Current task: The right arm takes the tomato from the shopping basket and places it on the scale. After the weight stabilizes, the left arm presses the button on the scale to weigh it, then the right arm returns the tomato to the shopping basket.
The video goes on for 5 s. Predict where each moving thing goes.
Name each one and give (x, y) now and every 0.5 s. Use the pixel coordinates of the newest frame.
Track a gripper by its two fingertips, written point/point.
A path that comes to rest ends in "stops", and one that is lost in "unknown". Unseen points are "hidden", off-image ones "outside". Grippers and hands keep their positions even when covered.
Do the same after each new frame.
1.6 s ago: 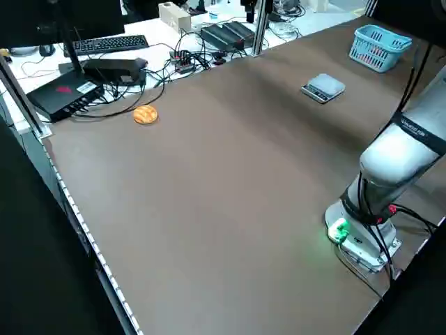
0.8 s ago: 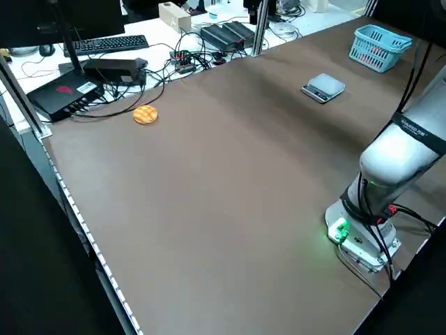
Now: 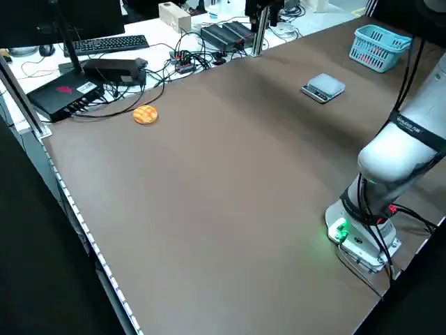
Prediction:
red tomato: (376, 52) (376, 52) (376, 52) (376, 52) (376, 52) (376, 52) (376, 52) (376, 52) (376, 52) (378, 45) (382, 32)
left gripper: (254, 31)/(273, 26) (255, 29)/(278, 26) (256, 28)/(284, 25) (258, 28)/(288, 26) (260, 29)/(290, 28) (264, 30)/(293, 31) (268, 31)/(295, 33) (270, 32)/(295, 35) (271, 34)/(293, 37) (273, 36)/(294, 39) (276, 38)/(297, 41)
right gripper: outside outside outside outside (376, 40)/(383, 37) (376, 45)/(383, 40) (376, 49)/(383, 44) (376, 52)/(383, 46) (377, 53)/(382, 46) (378, 47)/(383, 40) (382, 34)/(387, 27)

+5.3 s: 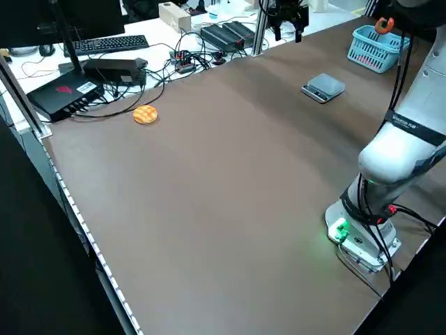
red tomato: (384, 25) (375, 24) (357, 43) (339, 61) (337, 66) (335, 71) stops
left gripper: (278, 40)/(298, 42) (280, 41)/(301, 42) (285, 48)/(300, 49) (290, 55)/(300, 57) (295, 60)/(300, 61) (299, 65)/(301, 66) (304, 69)/(306, 70) (308, 74)/(310, 75) (313, 78)/(315, 79) (317, 81)/(319, 83) (321, 85)/(323, 86)
right gripper: (383, 27)/(389, 20) (375, 26)/(380, 19) (357, 43)/(364, 37) (339, 60)/(348, 56) (337, 64)/(345, 61) (334, 68)/(343, 66) stops

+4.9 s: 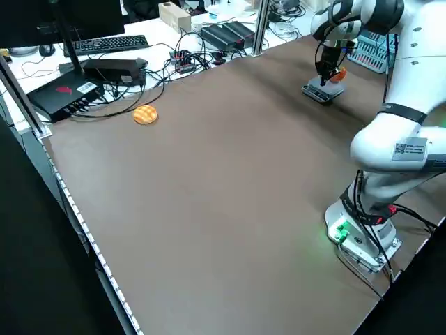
left gripper: (321, 84)/(323, 86) (320, 87)/(322, 88) (319, 90)/(321, 91) (318, 92)/(320, 93) (318, 92)/(320, 94) (317, 93)/(319, 94) (317, 93)/(319, 94) (317, 92)/(319, 93) (309, 75)/(316, 78) (301, 58)/(313, 63) (292, 43)/(308, 50)

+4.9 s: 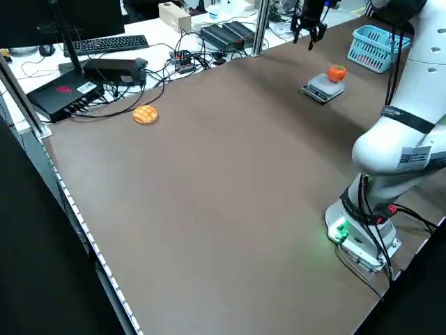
left gripper: (295, 43)/(310, 50) (277, 41)/(297, 46) (259, 38)/(283, 41) (242, 35)/(270, 36) (244, 30)/(271, 29) (248, 23)/(273, 20) (253, 16)/(276, 12) (256, 12)/(277, 8) (258, 12)/(277, 6) (258, 16)/(277, 9) (258, 19)/(277, 12)
right gripper: outside outside outside outside outside outside (347, 49)/(350, 56) (341, 60)/(347, 66) (337, 68)/(345, 72) stops

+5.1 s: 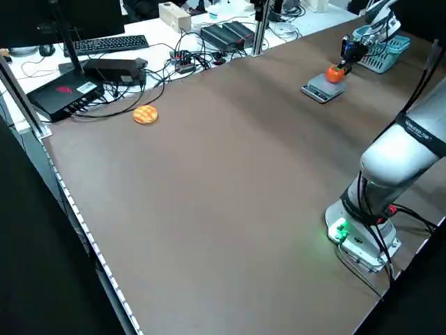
red tomato: (335, 74) (350, 54) (365, 34) (378, 18) (380, 23) (375, 40) (373, 45) (372, 47) stops
right gripper: (335, 70)/(344, 75) (350, 52)/(358, 53) (365, 33)/(372, 31) (378, 18)/(384, 13) (380, 24)/(385, 17) (374, 39)/(380, 35) outside outside outside outside outside

